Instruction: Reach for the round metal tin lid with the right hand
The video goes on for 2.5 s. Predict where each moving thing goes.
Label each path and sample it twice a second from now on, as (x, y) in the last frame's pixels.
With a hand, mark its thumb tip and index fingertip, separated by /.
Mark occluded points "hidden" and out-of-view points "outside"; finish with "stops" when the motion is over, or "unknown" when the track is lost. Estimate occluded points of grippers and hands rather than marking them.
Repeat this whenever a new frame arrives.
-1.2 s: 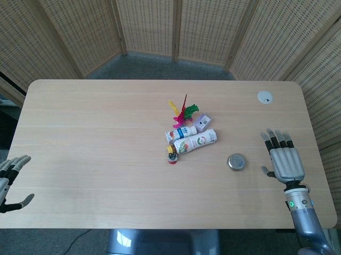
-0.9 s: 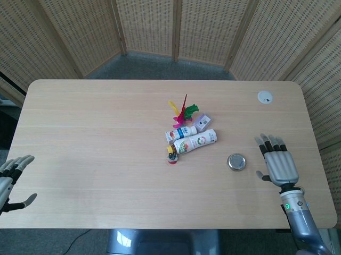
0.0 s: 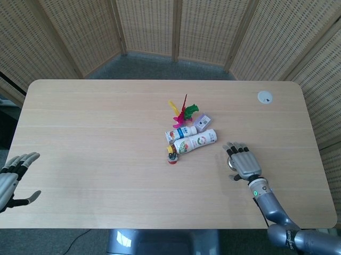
round metal tin lid: (237, 162) (237, 162) (236, 163) (236, 164) (236, 157) (231, 140)
right robot hand: (230, 176)/(224, 146) (232, 175)/(226, 147) (233, 174)/(229, 151) (234, 173)/(231, 154) (234, 167)/(230, 147) (230, 151)/(224, 129)

